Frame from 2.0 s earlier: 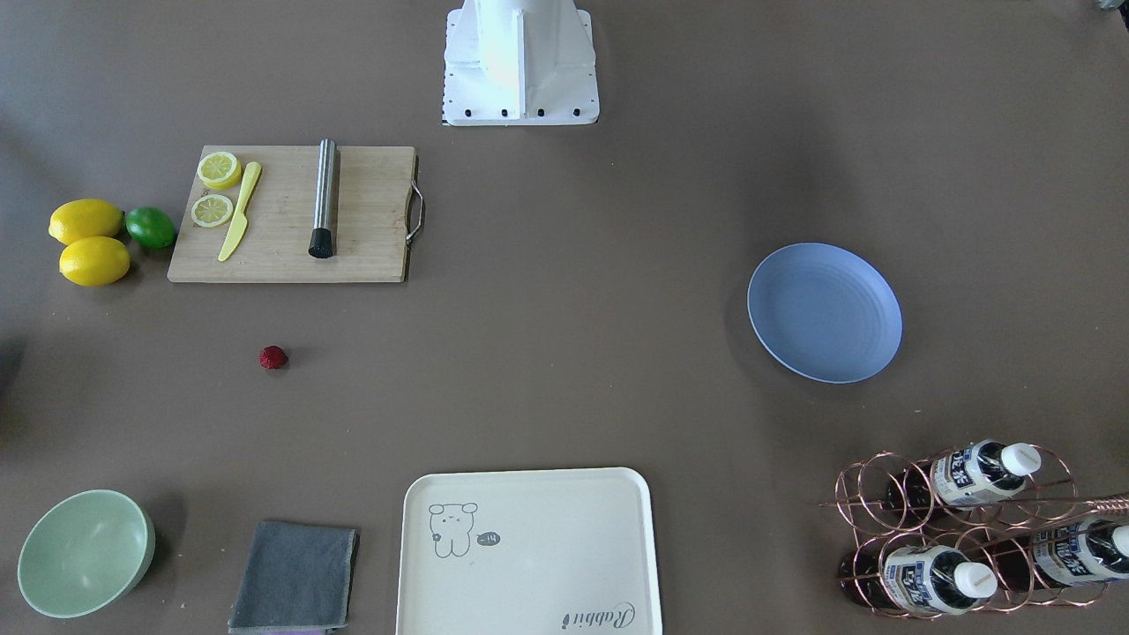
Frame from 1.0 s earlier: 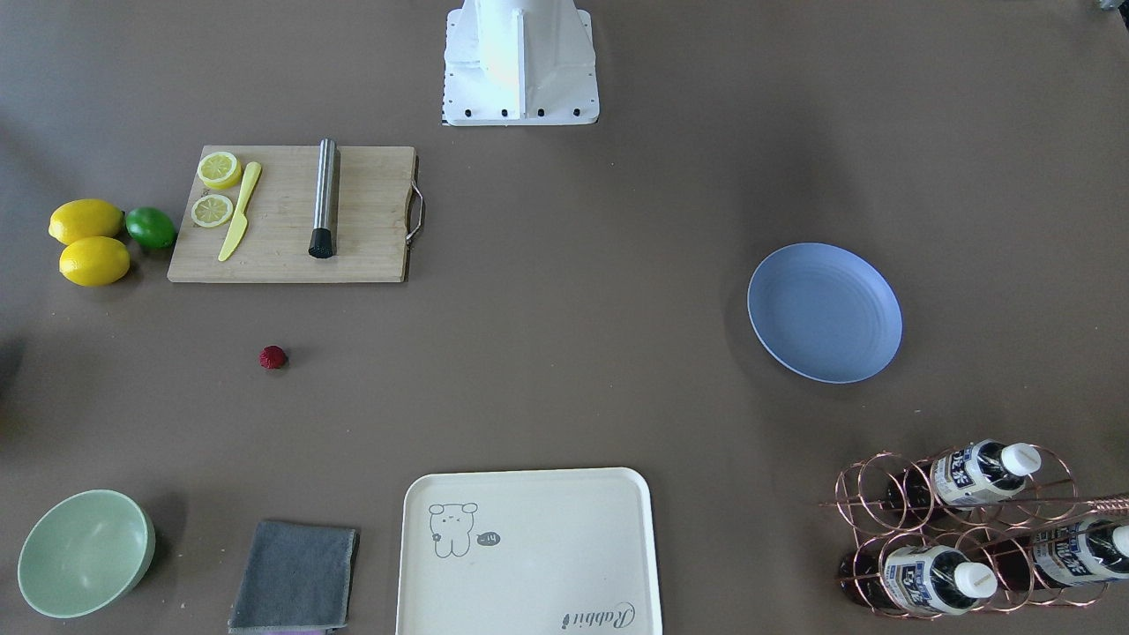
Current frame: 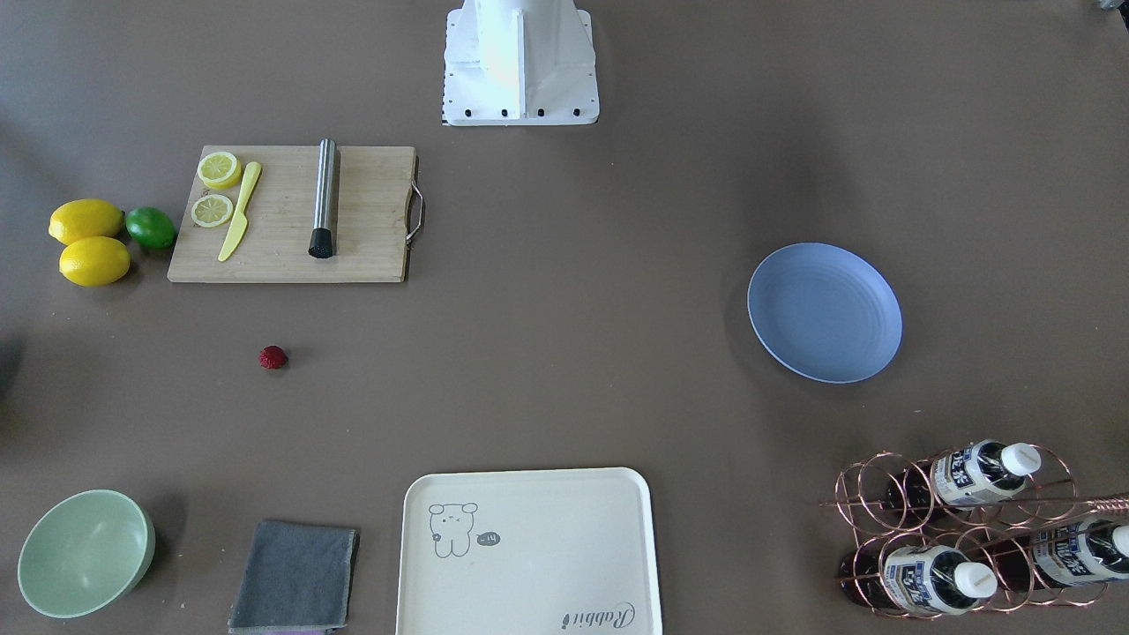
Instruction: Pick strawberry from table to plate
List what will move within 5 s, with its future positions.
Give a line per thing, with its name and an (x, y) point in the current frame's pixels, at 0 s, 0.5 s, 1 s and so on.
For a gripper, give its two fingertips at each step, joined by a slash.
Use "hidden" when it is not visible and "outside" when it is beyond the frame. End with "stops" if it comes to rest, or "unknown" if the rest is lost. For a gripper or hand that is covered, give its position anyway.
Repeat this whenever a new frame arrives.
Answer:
robot's left gripper: outside outside outside outside outside outside outside outside/(1127, 221) (1073, 268)/(1018, 254) (970, 290)/(920, 281) (923, 309)/(875, 303)
robot's right gripper: outside outside outside outside outside outside outside outside outside outside (19, 305)/outside

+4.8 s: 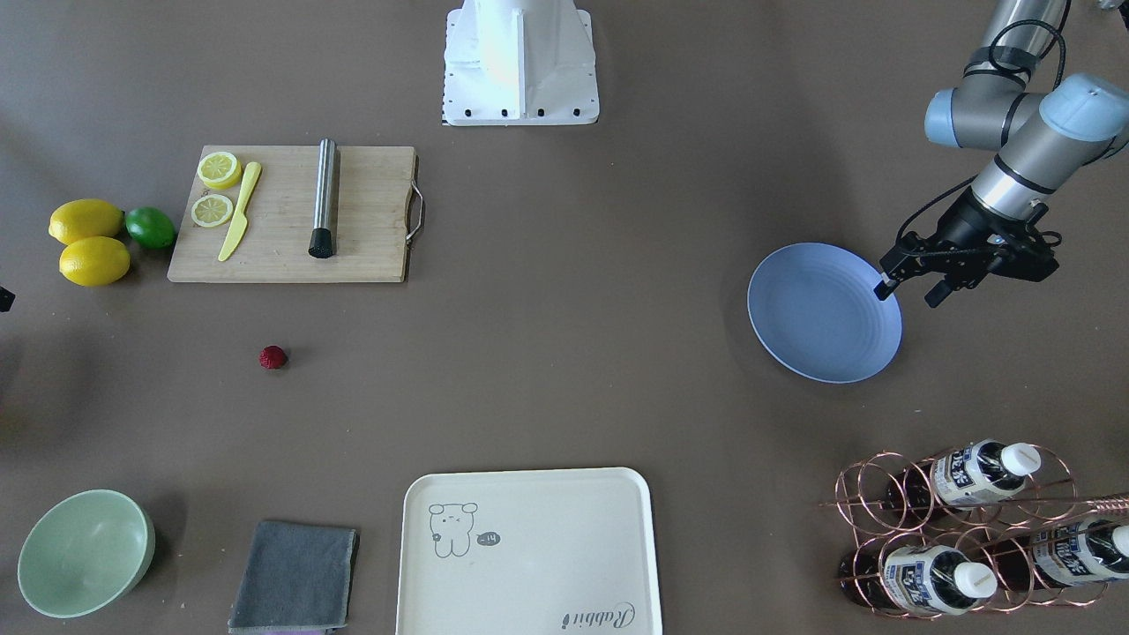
blue plate: (824, 312) (819, 312) (814, 311) (808, 311) (751, 304) (689, 297) (633, 290) (588, 283) (544, 275) (512, 270) (512, 270)
robot's left gripper: (929, 303)/(881, 296) (919, 318)/(873, 312) (900, 323)/(879, 320) (878, 315)/(876, 315) (869, 302)/(867, 302) (766, 294)/(764, 294) (631, 272)/(629, 272) (593, 265)/(591, 265) (591, 261)/(589, 261) (598, 250)/(571, 249) (611, 244)/(558, 242)
robot's right gripper: (6, 304)/outside (27, 306)/outside (30, 306)/outside (30, 307)/outside (32, 305)/outside (79, 316)/(7, 324) (181, 330)/(111, 335) (249, 333)/(182, 335) (268, 332)/(201, 334) (277, 331)/(212, 332) (284, 357)/(221, 358)

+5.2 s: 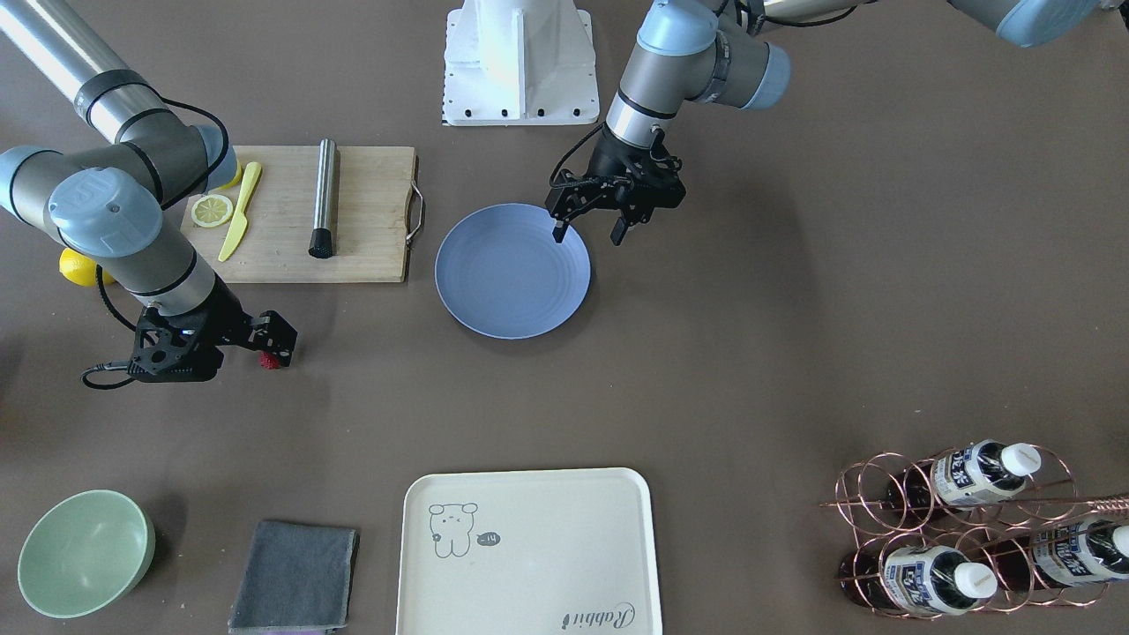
red strawberry: (273, 358) (273, 358) (275, 358) (319, 348) (364, 338) (427, 310) (501, 266) (508, 262) stops
robot's left gripper: (612, 244)/(558, 242) (614, 245)/(561, 243) (612, 241)/(558, 238) (661, 248)/(603, 241) (756, 257)/(691, 245) (829, 254)/(763, 246) (886, 233)/(825, 226) (904, 229)/(842, 222) (904, 229)/(842, 222) (901, 230)/(840, 222) (941, 234)/(876, 227)
robot's right gripper: (286, 361)/(224, 363) (300, 360)/(245, 361) (289, 363)/(267, 364) (321, 367)/(298, 367) (409, 336)/(387, 337) (483, 298)/(461, 300) (515, 271)/(494, 274) (522, 264)/(502, 267) (521, 264)/(501, 268) (534, 258)/(483, 266) (501, 263)/(437, 270)

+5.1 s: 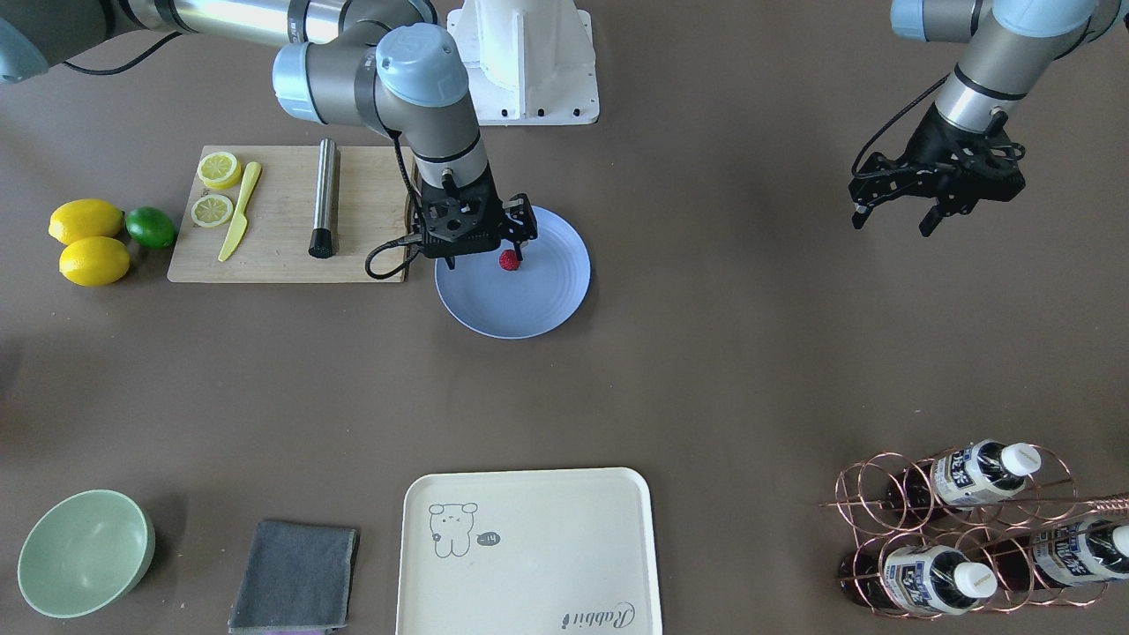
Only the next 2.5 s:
robot's left gripper: (956, 235)/(891, 228) (1116, 234)/(1041, 226) outside outside stops
robot's right gripper: (487, 267)/(421, 274) (260, 314)/(183, 327) outside outside outside outside

